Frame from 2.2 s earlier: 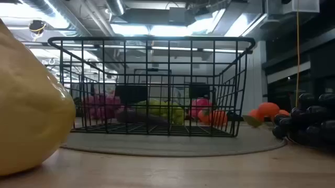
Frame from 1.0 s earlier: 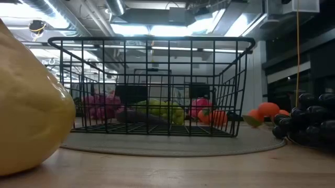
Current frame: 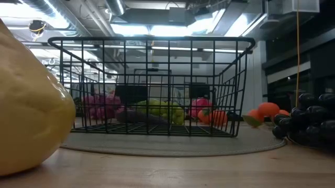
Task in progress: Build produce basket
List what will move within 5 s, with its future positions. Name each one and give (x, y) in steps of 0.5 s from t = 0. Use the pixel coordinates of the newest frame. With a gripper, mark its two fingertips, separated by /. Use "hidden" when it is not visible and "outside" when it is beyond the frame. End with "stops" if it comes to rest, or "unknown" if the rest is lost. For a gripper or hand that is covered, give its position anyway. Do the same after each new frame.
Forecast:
robot's left gripper: outside outside outside outside outside outside (108, 41)/(112, 39) (91, 72)/(96, 72) (31, 78)/(36, 76) (21, 73)/(24, 69) (6, 94)/(9, 93)
robot's right gripper: outside outside outside outside outside/(226, 4) (231, 18)/(231, 24) (236, 29)/(236, 35) stops

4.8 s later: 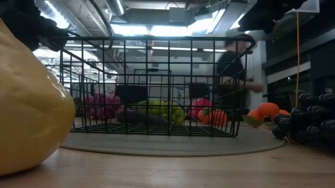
red chili pepper: hidden hidden hidden hidden hidden hidden hidden (57, 65) (91, 33) (120, 13) (137, 24)
robot's left gripper: (7, 86)/(11, 85) (8, 101)/(9, 101) outside outside outside (0, 119)/(3, 122) (0, 119)/(0, 119) (19, 64)/(19, 64) (74, 41)/(75, 42) (120, 16)/(121, 16) (127, 12)/(130, 11)

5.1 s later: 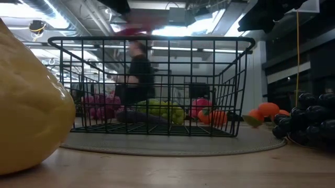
red chili pepper: (140, 27) (129, 116) stops
tangerine cluster with leaves: (213, 117) (213, 117) (213, 117) (213, 117) (213, 117) (213, 117) (210, 104) (203, 73) (200, 82) (198, 101) (196, 116)
robot's left gripper: (126, 13)/(130, 12) (125, 14)/(129, 13) (126, 13)/(130, 12) (130, 21)/(134, 21) (130, 23)/(134, 22) stops
robot's right gripper: (236, 29)/(236, 35) (236, 29)/(236, 35) (249, 52)/(251, 57) (233, 73)/(237, 74) (219, 94)/(222, 96) (210, 110)/(213, 112) (211, 115)/(211, 116) (204, 80)/(204, 80) (212, 12)/(209, 15) (204, 14)/(200, 21) (202, 48)/(205, 49)

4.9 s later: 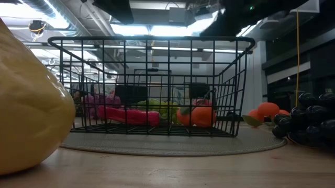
robot's left gripper: (129, 23)/(133, 23) (129, 24)/(133, 23) (128, 25)/(132, 25) (138, 4)/outside outside outside outside outside outside outside outside
robot's right gripper: (198, 41)/(200, 44) (222, 73)/(224, 74) (251, 75)/(253, 80) (279, 54)/(281, 63) (302, 26)/(299, 42) (304, 58)/(301, 70) (293, 63)/(291, 77) (302, 46)/(297, 67) (313, 39)/(306, 63) stops

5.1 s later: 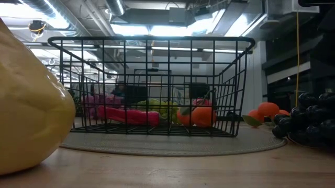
yellow pear: (22, 104) (20, 104) (17, 105) hidden hidden (148, 1) (166, 37) (195, 96) (203, 109) stops
robot's left gripper: outside (12, 16)/outside (12, 15)/outside (20, 11)/(20, 10) outside outside outside (162, 17)/(166, 17) (142, 22)/(144, 23) (134, 50)/(136, 49) (139, 65)/(141, 64)
robot's right gripper: (313, 40)/(306, 63) (313, 41)/(306, 64) (313, 41)/(306, 64) (313, 42)/(306, 65) (313, 42)/(306, 65) (313, 42)/(305, 64) (300, 42)/(292, 62) (300, 42)/(292, 61) (280, 42)/(275, 58) (262, 45)/(259, 58) outside

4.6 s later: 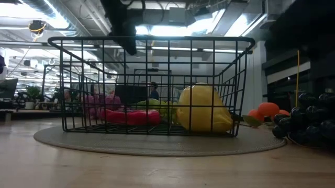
robot's left gripper: (133, 55)/(135, 55) (141, 69)/(143, 67) (144, 72)/(146, 71) (150, 69)/(153, 67) (145, 71)/(149, 69) (110, 79)/(114, 79) (110, 84)/(113, 82) (124, 94)/(124, 92) (135, 102)/(133, 99) (140, 104)/(138, 101) (139, 109)/(138, 106)
robot's right gripper: (263, 35)/(259, 50) outside outside outside outside outside outside outside outside outside/(256, 2) outside/(256, 2)

